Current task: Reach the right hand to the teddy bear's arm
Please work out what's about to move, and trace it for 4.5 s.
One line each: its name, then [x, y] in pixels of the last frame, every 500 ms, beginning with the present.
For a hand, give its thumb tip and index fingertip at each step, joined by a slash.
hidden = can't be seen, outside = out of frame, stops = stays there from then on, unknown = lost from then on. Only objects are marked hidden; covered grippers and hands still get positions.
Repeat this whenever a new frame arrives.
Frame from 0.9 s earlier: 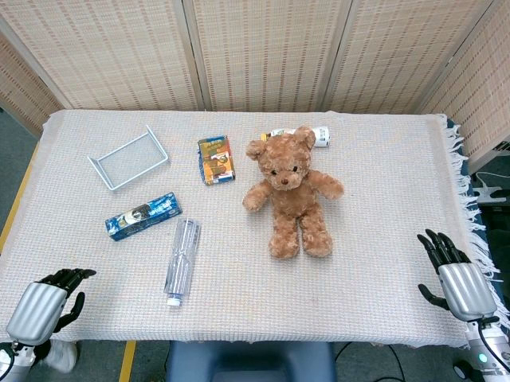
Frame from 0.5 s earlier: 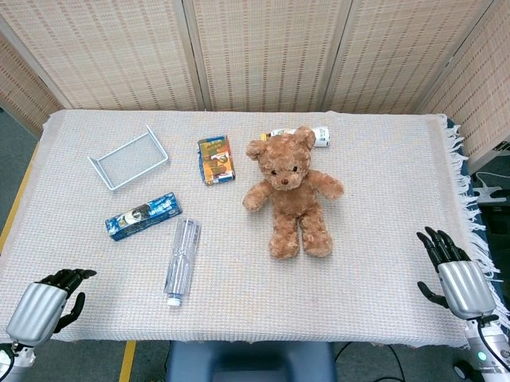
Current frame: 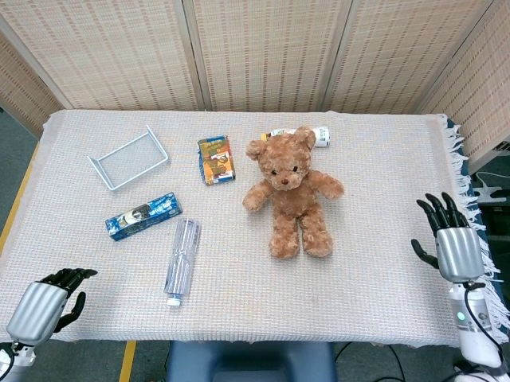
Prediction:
right robot hand: [414, 240]/[418, 201] [377, 219]/[376, 187] [355, 205]/[352, 177] [336, 201]/[332, 174] [331, 199]/[330, 174] stops

